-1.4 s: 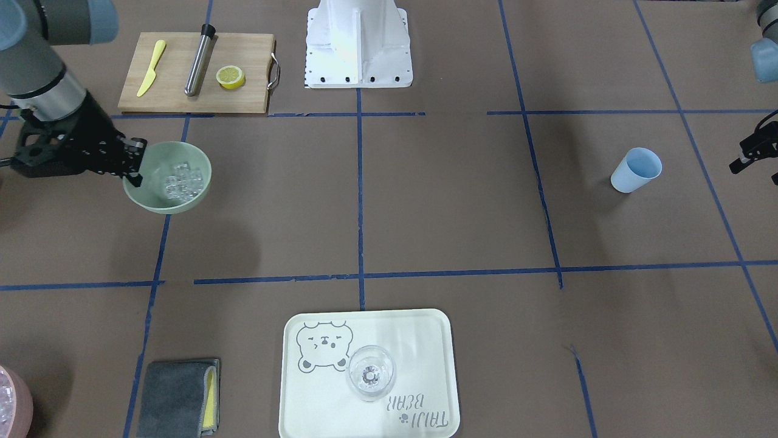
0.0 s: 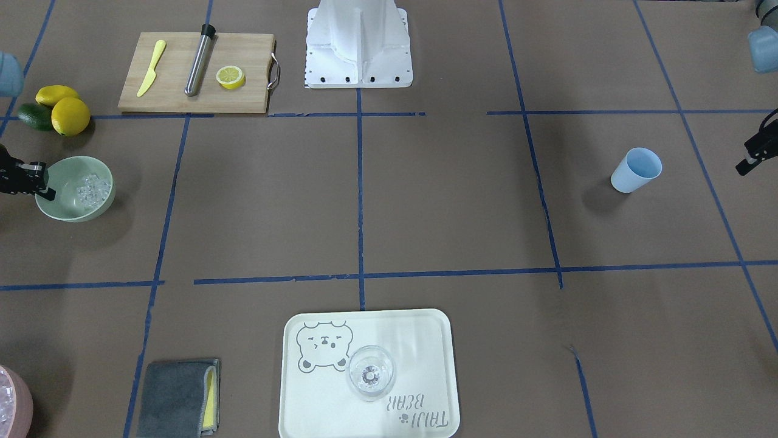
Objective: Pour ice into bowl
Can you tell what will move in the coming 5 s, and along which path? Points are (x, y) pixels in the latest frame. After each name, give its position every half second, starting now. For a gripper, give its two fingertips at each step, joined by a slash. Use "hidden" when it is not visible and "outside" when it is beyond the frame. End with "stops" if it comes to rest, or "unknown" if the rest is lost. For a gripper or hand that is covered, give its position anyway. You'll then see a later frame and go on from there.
robot's left gripper: outside/(740, 173) outside/(740, 172) outside/(740, 172) outside/(740, 172) outside/(745, 175) outside/(759, 180) outside outside outside outside outside
robot's right gripper: (52, 197)/(50, 197) (51, 197)/(49, 198) (51, 199)/(48, 200) (58, 200)/(38, 203) (19, 199)/outside outside outside outside outside outside outside

